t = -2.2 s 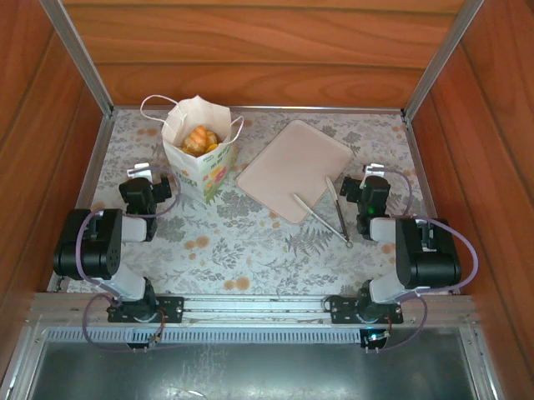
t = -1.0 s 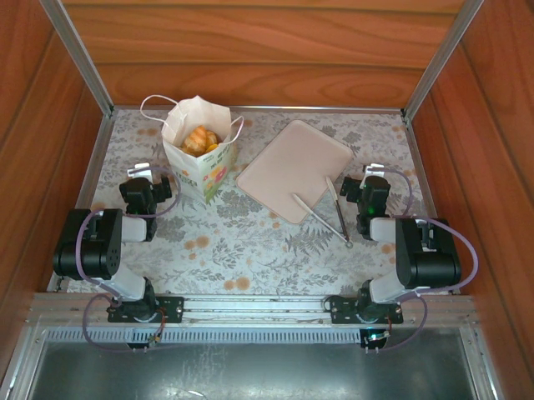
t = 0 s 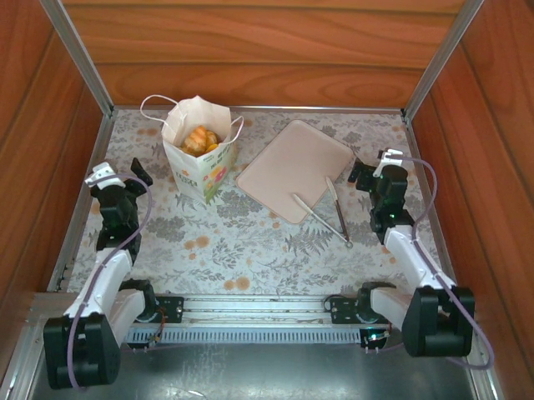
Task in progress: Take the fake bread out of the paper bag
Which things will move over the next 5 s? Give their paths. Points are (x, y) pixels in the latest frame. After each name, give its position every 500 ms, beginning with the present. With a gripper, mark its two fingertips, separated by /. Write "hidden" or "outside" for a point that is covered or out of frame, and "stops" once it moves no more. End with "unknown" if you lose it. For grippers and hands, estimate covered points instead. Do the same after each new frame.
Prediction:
white-tipped metal tongs: (328, 212) (328, 212) (328, 212) (328, 212) (328, 212) (328, 212) (325, 210) (314, 205) (303, 210) (296, 219) (288, 221)
robot's left gripper: (106, 174)/(135, 159) (103, 177)/(129, 158) (103, 180)/(127, 160) (102, 181)/(127, 161) (95, 183)/(119, 161) (93, 184)/(117, 162) (95, 185)/(118, 162) (98, 184)/(122, 162) stops
robot's right gripper: (357, 160)/(387, 167) (353, 178)/(381, 188) (335, 213)/(360, 223) (326, 228)/(353, 237) (325, 227)/(354, 234) (318, 224)/(347, 227) (315, 222)/(343, 223) (300, 219)/(327, 217) (302, 222)/(316, 220) (294, 230)/(306, 226) (285, 235)/(300, 229)

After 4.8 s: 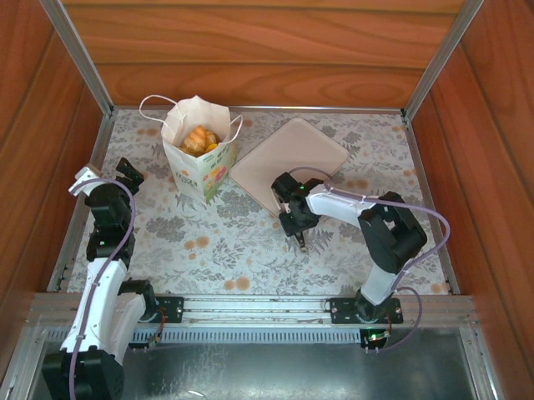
white-tipped metal tongs: (290, 219) (287, 223) (293, 227) (288, 183) (289, 169) stops
robot's left gripper: (100, 181)/(123, 159) (101, 180)/(124, 159) (102, 182)/(125, 160) (98, 172)/(122, 149) (116, 152)/(141, 132) (139, 146)/(162, 129) (145, 141)/(168, 125) (154, 127)/(172, 117) (163, 124)/(179, 121) (164, 119)/(176, 117) (166, 117)/(172, 116)
robot's right gripper: (288, 231)/(302, 226) (282, 235)/(298, 229) (290, 235)/(299, 232) (285, 197)/(292, 195) (284, 183)/(291, 182) stops

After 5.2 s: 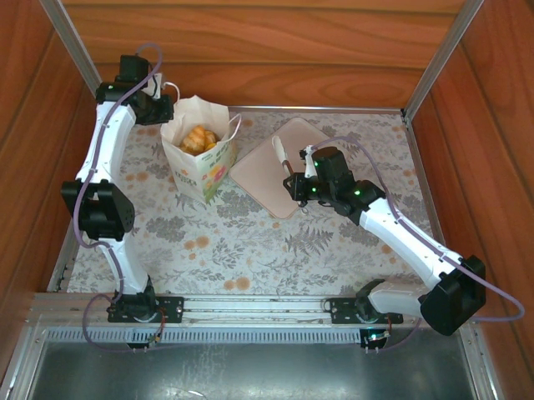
printed paper bag: (199, 150) (198, 149) (198, 148) (198, 148) (198, 141) (199, 132) (207, 135) (215, 138) (220, 143) (221, 152) (221, 156)
white-tipped metal tongs: (288, 172) (288, 172) (288, 172) (288, 172) (289, 174) (291, 177) (297, 175) (303, 174) (297, 176) (273, 182) (256, 177)
fake croissant: (194, 139) (193, 138) (193, 138) (193, 138) (192, 131) (192, 123) (198, 126) (205, 130) (210, 134) (215, 139) (217, 142)
yellow fake bread slice: (209, 148) (207, 148) (207, 148) (207, 148) (204, 145) (201, 141) (207, 143) (212, 145) (216, 149) (218, 156) (218, 161)
golden-brown fake bun: (209, 138) (207, 138) (208, 138) (207, 138) (205, 129) (202, 119) (210, 123) (217, 127) (223, 131) (225, 134) (227, 136)
robot's left gripper: (169, 115)/(170, 115) (170, 111)/(170, 111) (167, 117)/(177, 117) (171, 118)/(175, 118) (175, 105)/(175, 105) (184, 98)/(184, 98) (194, 99)/(194, 99) (204, 104)/(204, 104) (207, 113)/(207, 113) (210, 119)/(210, 119) (211, 120)/(211, 120)
robot's right gripper: (284, 183)/(290, 183) (284, 183)/(290, 183) (284, 183)/(290, 183) (284, 183)/(289, 184) (284, 185)/(290, 185) (288, 188)/(294, 188) (303, 187)/(309, 187) (305, 187)/(311, 188) (291, 184)/(297, 185) (262, 194)/(268, 194) (249, 185)/(258, 185)

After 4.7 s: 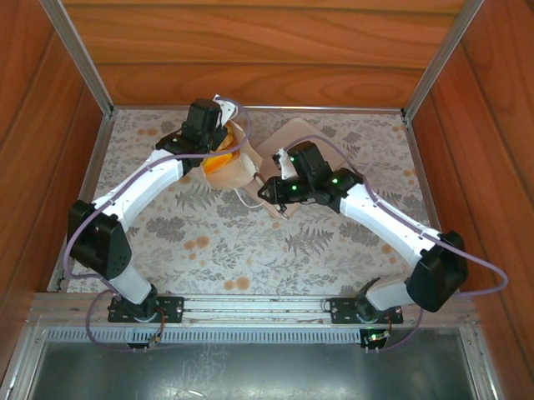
white-tipped metal tongs: (263, 184) (251, 173) (244, 168) (239, 166) (239, 165) (247, 166) (270, 175) (296, 187) (320, 169) (327, 159) (326, 157)
fake croissant: (217, 142) (217, 143) (216, 144) (216, 144) (216, 144) (221, 139) (241, 145) (265, 153) (300, 140) (308, 135) (306, 138)
round orange fake pastry: (214, 164) (214, 168) (214, 169) (214, 169) (214, 169) (213, 173) stops
robot's right gripper: (259, 194)/(265, 194) (247, 184)/(257, 184) (241, 177)/(253, 179) (236, 178)/(248, 180) (235, 176)/(244, 178) (242, 176)/(250, 177) (259, 190)/(266, 191) (287, 201)/(296, 201) (316, 179)/(323, 183) (319, 157)/(322, 164) (315, 154)/(317, 161)

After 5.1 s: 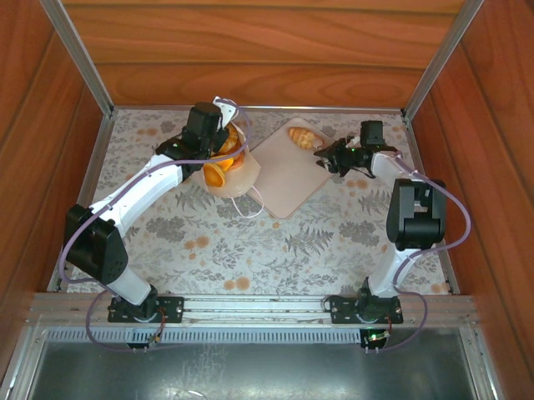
white-tipped metal tongs: (325, 157) (325, 152) (326, 157) (326, 162) (326, 167) (326, 165) (327, 161) (322, 168) (292, 185) (265, 202) (251, 191)
robot's right gripper: (315, 154)/(317, 161) (314, 147)/(317, 159) (315, 153)/(317, 164) (316, 159)/(318, 165) (315, 167)/(316, 172) (313, 163)/(315, 168) (315, 158)/(316, 163) (315, 164)/(317, 169) (289, 198)/(294, 200) (261, 212)/(271, 211) (246, 202)/(259, 199)

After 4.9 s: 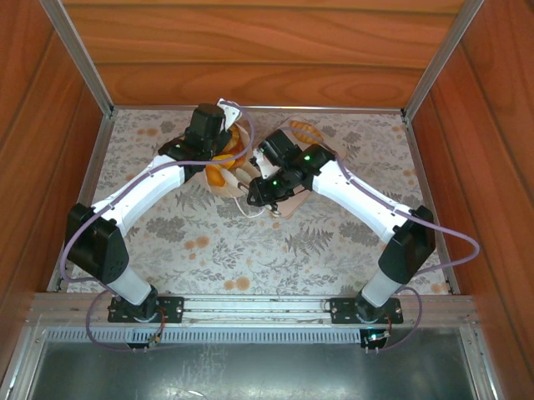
white-tipped metal tongs: (253, 191) (246, 192) (243, 189) (252, 188) (279, 193) (298, 186) (315, 175) (324, 166) (323, 165) (324, 167) (325, 169)
round orange fake pastry: (216, 175) (218, 177) (217, 177) (224, 171) (249, 164) hidden hidden hidden hidden hidden hidden
robot's right gripper: (249, 203)/(261, 200) (246, 205)/(258, 201) (240, 202)/(252, 199) (250, 200)/(258, 198) (275, 205)/(282, 203) (316, 193)/(325, 192) (336, 182)/(344, 181) (335, 175)/(342, 173) (333, 177)/(342, 173) (332, 186)/(346, 181) (327, 187)/(343, 182)

